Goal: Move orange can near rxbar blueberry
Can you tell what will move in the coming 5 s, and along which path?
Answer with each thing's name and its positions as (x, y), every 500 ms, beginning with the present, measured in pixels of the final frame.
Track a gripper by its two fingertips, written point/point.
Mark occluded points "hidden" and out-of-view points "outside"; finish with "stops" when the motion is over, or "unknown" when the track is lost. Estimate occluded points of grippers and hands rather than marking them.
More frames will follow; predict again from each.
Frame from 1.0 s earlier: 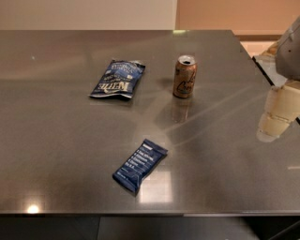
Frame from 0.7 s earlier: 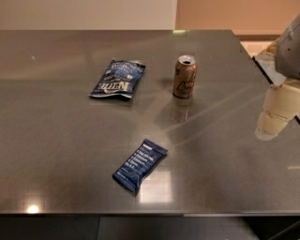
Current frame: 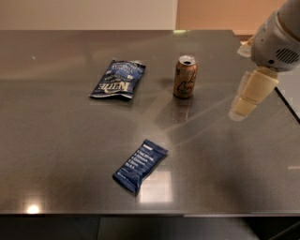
orange can: (185, 77) (185, 77) (185, 77) (185, 77) (185, 77) (185, 77) (185, 77) (188, 79) (190, 87) (184, 98) (179, 109)
robot gripper: (236, 116)/(241, 52) (218, 103)/(228, 48) (206, 95)/(220, 46) (194, 89)/(208, 47) (186, 85)/(200, 49) (185, 80)/(193, 54) (184, 75)/(187, 59) (188, 77)/(190, 60) (192, 86)/(191, 66) (188, 99)/(183, 76) (184, 111)/(175, 87)

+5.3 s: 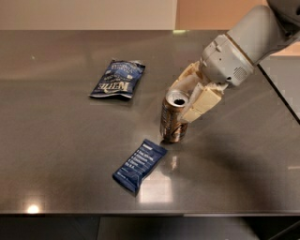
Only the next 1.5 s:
orange can: (175, 116) (172, 121) (170, 123) (169, 124)
robot gripper: (182, 119)/(170, 94) (180, 124)/(167, 97) (178, 126)/(165, 99) (177, 127)/(164, 100)

